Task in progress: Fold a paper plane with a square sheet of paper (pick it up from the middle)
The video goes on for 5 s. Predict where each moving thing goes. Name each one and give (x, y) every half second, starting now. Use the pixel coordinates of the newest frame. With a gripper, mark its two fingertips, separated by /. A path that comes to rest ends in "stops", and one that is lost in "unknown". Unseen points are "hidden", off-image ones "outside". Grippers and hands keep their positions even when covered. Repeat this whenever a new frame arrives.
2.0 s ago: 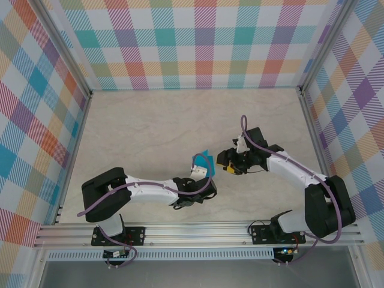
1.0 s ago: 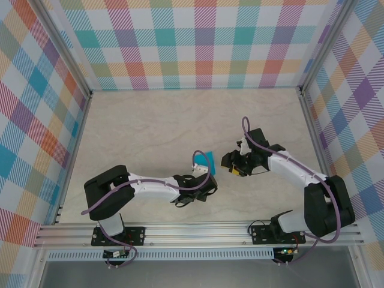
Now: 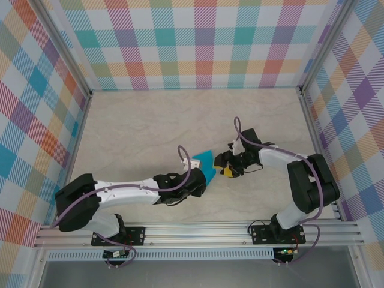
robot's left gripper: (193, 180)/(202, 182) (176, 176)/(186, 176) (175, 177)/(185, 177) (175, 179)/(185, 178) (171, 177)/(182, 177) (171, 177)/(181, 177) (184, 178)/(193, 181) (189, 176)/(198, 179) (190, 178)/(200, 181) (189, 178)/(197, 181) (189, 180)/(193, 181)
robot's right gripper: (213, 167)/(221, 173) (205, 168)/(211, 171) (203, 172)/(208, 173) (203, 173)/(204, 173) (201, 163)/(201, 163) (196, 168)/(197, 169) (195, 166)/(199, 168) (198, 163)/(202, 166) stops

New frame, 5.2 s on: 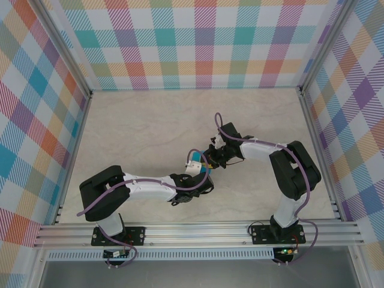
blue folded paper: (199, 167) (200, 167) (201, 168) (205, 168) (206, 169) (206, 169) stops
robot's left gripper: (189, 180)/(192, 181) (191, 181)/(191, 181) (191, 181)/(191, 182) (196, 182)/(197, 182) (198, 182)/(198, 183) (198, 183)/(198, 183) (199, 183)/(199, 183) (199, 183)/(199, 183) (199, 185)/(199, 185) (200, 183)/(201, 183) (202, 183)/(202, 183)
robot's right gripper: (200, 163)/(202, 164) (205, 160)/(209, 163) (212, 158)/(217, 162) (204, 158)/(212, 165) (204, 161)/(212, 167) (209, 163)/(213, 164) (203, 162)/(210, 165) (208, 163)/(213, 164) (215, 157)/(221, 160) (204, 167)/(205, 167) (201, 168)/(202, 168)

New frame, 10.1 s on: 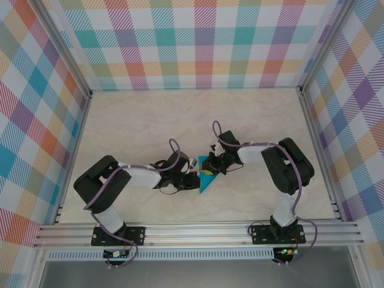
blue folded paper: (208, 172) (209, 172) (209, 173) (209, 173) (210, 174) (211, 174) (212, 175) (212, 177) (213, 178) stops
robot's left gripper: (201, 187)/(201, 187) (199, 188)/(203, 188) (202, 184)/(202, 184) (207, 189)/(207, 189) (209, 190)/(209, 190) (191, 173)/(191, 173) (196, 172)/(196, 172) (194, 175)/(194, 175) (202, 183)/(202, 183) (210, 183)/(210, 183) (212, 190)/(212, 190)
robot's right gripper: (202, 171)/(203, 172) (202, 171)/(203, 172) (203, 172)/(203, 172) (203, 172)/(203, 173) (203, 173)/(204, 173) (204, 173)/(204, 174) (205, 174)/(206, 175) (207, 176)/(208, 177) stops

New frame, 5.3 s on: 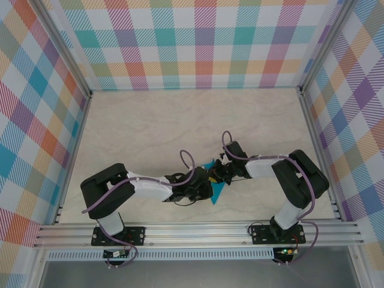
robot's left gripper: (211, 193)/(211, 193) (215, 195)/(215, 195) (219, 197)/(219, 197) (214, 201)/(214, 201) (194, 191)/(194, 191) (199, 190)/(199, 190) (208, 190)/(208, 190) stops
robot's right gripper: (207, 177)/(208, 178) (207, 178)/(208, 178) (209, 178)/(209, 179) (209, 178)/(210, 178) (211, 179)/(211, 179) (206, 179)/(206, 179) (206, 179)/(206, 180) (209, 180)/(210, 181) (210, 183)/(210, 183) (216, 177)/(216, 177) (222, 167)/(222, 167)

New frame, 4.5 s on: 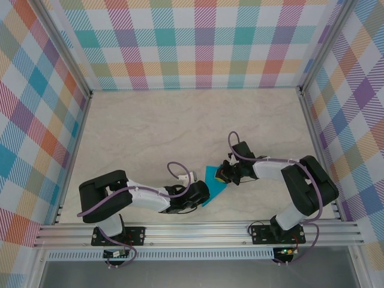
robot's left gripper: (206, 193)/(206, 193) (207, 193)/(207, 193) (207, 193)/(207, 193) (207, 193)/(207, 193) (206, 193)/(207, 193) (207, 193)/(207, 193) (207, 193)/(207, 193) (208, 193)/(208, 193) (205, 197)/(205, 197) (208, 201)/(208, 201) (209, 204)/(209, 204)
robot's right gripper: (216, 177)/(216, 177) (222, 167)/(222, 167) (223, 160)/(223, 160) (217, 169)/(217, 169) (218, 169)/(218, 169) (225, 163)/(225, 163) (213, 167)/(213, 167) (210, 182)/(210, 182) stops

